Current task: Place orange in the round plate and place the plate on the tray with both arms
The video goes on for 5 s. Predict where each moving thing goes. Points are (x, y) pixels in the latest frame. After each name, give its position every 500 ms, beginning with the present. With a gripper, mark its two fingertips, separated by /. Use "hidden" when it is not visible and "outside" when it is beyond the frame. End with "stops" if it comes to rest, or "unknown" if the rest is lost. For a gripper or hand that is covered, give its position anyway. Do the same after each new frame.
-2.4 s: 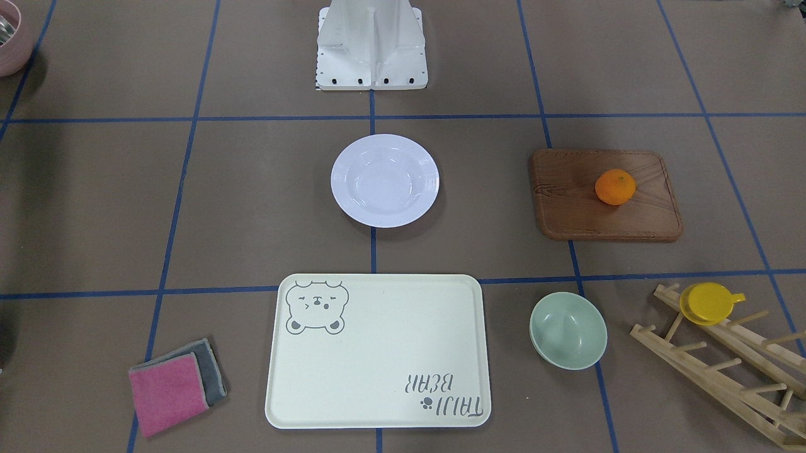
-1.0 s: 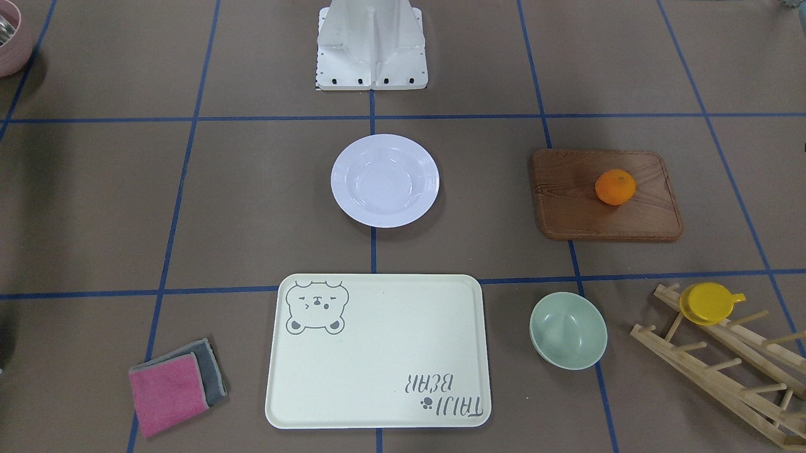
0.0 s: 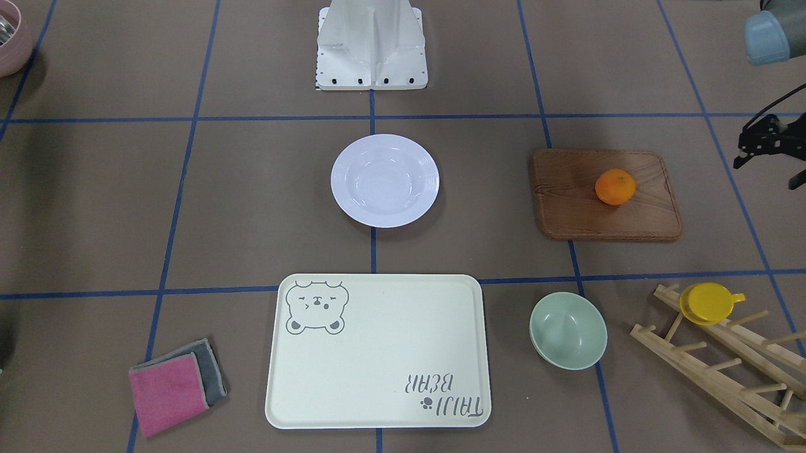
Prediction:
orange: (615, 186) (615, 186) (615, 186) (615, 186) (594, 184) (560, 181) (444, 171) (387, 169) (386, 173) (387, 177) (388, 182)
left gripper: outside outside outside outside outside outside outside (28, 205)/(0, 234) (39, 205)/(0, 235) (51, 205)/(0, 235) (66, 205)/(13, 236)
right gripper: (735, 167)/(791, 189) (646, 175)/(694, 193) (619, 178)/(664, 195) (601, 180)/(644, 196) (575, 180)/(614, 194) (543, 178)/(579, 189) (427, 167)/(461, 177) (370, 168)/(405, 174) (368, 173)/(404, 177) (369, 177)/(404, 181) (365, 181)/(411, 184)

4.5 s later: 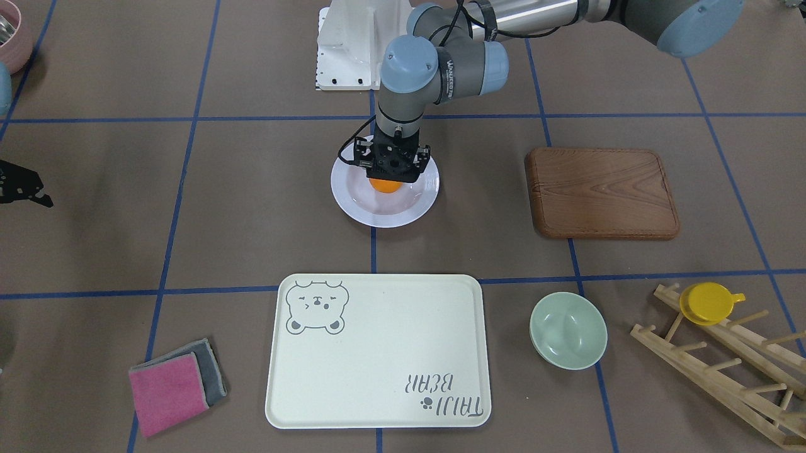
left gripper: (52, 205)/(0, 235) (66, 205)/(13, 236) (135, 212)/(86, 232) (209, 203)/(169, 214) (278, 174)/(252, 181) (318, 150)/(297, 162) (335, 146)/(317, 158) (338, 153)/(322, 164) (340, 159)/(325, 169) (340, 163)/(326, 172) (349, 168)/(338, 174)
right gripper: (369, 177)/(404, 181) (365, 181)/(411, 185) (385, 196)/(434, 201) (416, 215)/(467, 219) (455, 234)/(508, 238) (482, 236)/(536, 241) (492, 237)/(548, 242) stops

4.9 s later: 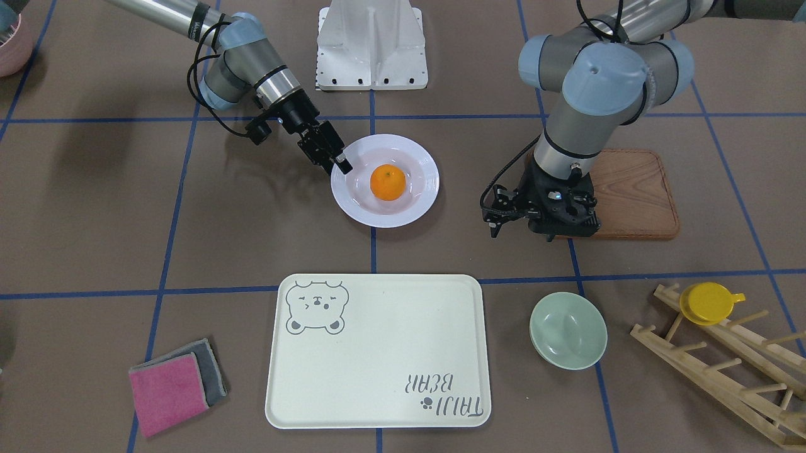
orange: (388, 182) (393, 189) (398, 197) (389, 282) (388, 328) (388, 360) (388, 355) stops
white round plate: (385, 180) (388, 179) (390, 181) (384, 265) (384, 310) (384, 342) stops
left gripper: (349, 169)/(338, 175) (348, 166)/(339, 172) (347, 165)/(341, 170) (337, 239)/(332, 243) (340, 279)/(335, 283) (339, 301)/(333, 303) (315, 263)/(305, 267) (277, 247)/(255, 254) (216, 249)/(178, 263) (82, 247)/(66, 260) (4, 245)/(0, 258)
right gripper: (494, 237)/(549, 240) (492, 235)/(548, 240) (491, 234)/(548, 239) (503, 223)/(559, 229) (510, 212)/(566, 219) (516, 204)/(573, 212) (520, 205)/(576, 212) (550, 201)/(608, 214) (608, 194)/(667, 215) (684, 185)/(744, 211) (728, 180)/(790, 209)

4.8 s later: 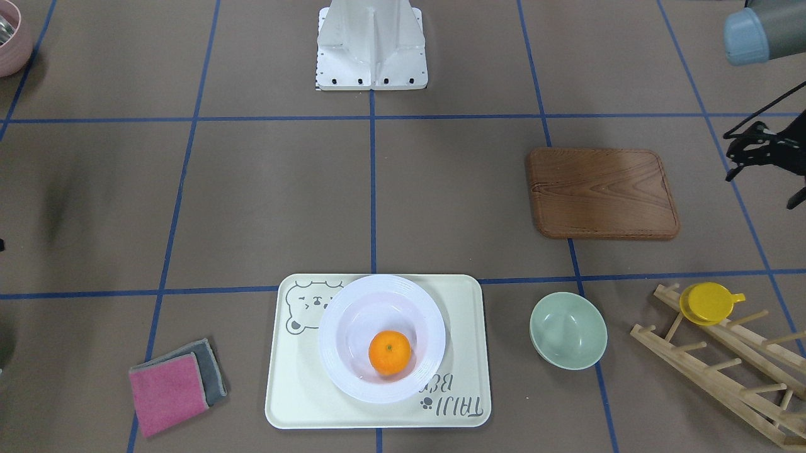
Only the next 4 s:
right gripper: (728, 180)/(790, 209) outside outside outside outside outside outside outside (796, 116)/(805, 136)

